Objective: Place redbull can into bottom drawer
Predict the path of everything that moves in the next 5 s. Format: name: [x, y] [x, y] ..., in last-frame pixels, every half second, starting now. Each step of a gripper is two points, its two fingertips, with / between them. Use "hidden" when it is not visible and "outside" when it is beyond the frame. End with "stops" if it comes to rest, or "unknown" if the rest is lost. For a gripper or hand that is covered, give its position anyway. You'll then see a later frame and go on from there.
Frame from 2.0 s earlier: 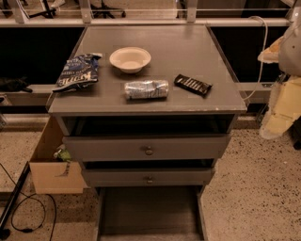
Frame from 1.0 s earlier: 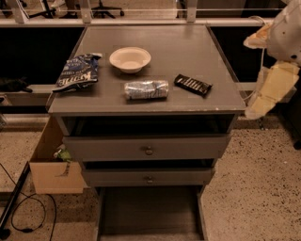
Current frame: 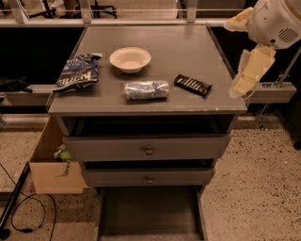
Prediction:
robot gripper with yellow fingers: [234, 94]/[225, 26] [203, 93]/[196, 37] [182, 94]/[177, 48] [175, 95]/[171, 53] [171, 96]/[169, 56] [168, 99]/[167, 60] [165, 104]/[164, 67] [163, 103]/[162, 71] [160, 97]/[160, 79] stops

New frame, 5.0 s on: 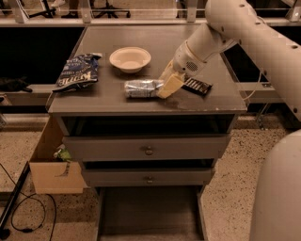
silver redbull can: [146, 88] [146, 87] [147, 86] [155, 86] [165, 94] [176, 106] [179, 119] [184, 145] [184, 152] [182, 156] [181, 175]
robot gripper with yellow fingers: [160, 96]/[160, 80] [161, 94]/[160, 78] [161, 93]/[161, 77] [172, 93]/[170, 75] [183, 102]/[181, 82] [194, 116]/[193, 94] [196, 132]/[197, 107] [200, 160]/[203, 135] [198, 168]/[203, 143] [196, 173]/[201, 149] [194, 192]/[200, 168]

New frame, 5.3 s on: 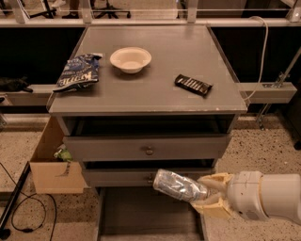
silver redbull can: [181, 187] [178, 189] [175, 191] [171, 194] [167, 196] [168, 193] [169, 193] [170, 197] [172, 200] [170, 203] [169, 205]
robot gripper with yellow fingers: [192, 205]/[199, 181] [189, 206]/[195, 183] [185, 206]/[190, 185] [181, 208]/[186, 188] [177, 209]/[182, 191] [177, 207]/[182, 190] [177, 207]/[182, 190] [178, 209]/[183, 194] [179, 211]/[183, 198] [177, 213]/[182, 199] [176, 214]/[180, 200]

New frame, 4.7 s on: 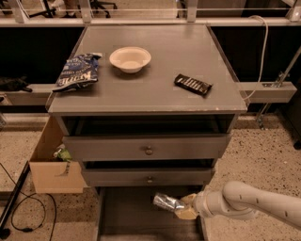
silver redbull can: [170, 203] [169, 205] [168, 207] [168, 207] [169, 206] [166, 207] [162, 211] [160, 212] [160, 212] [160, 214] [162, 219]
robot gripper with yellow fingers: [176, 213]/[181, 200] [176, 215]/[180, 201] [175, 216]/[179, 202] [175, 216]/[179, 202] [176, 214]/[180, 201] [173, 216]/[177, 202] [169, 219]/[173, 205] [168, 219]/[171, 206] [167, 220]/[171, 207] [167, 221]/[171, 208] [168, 226]/[172, 213]

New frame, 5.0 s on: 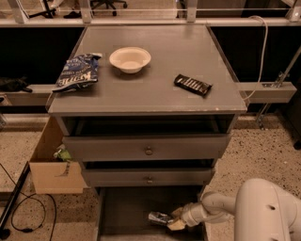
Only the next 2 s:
robot gripper with yellow fingers: [168, 226]/[172, 213] [168, 230]/[172, 217] [167, 230]/[172, 217] [168, 231]/[173, 212] [169, 233]/[177, 200]

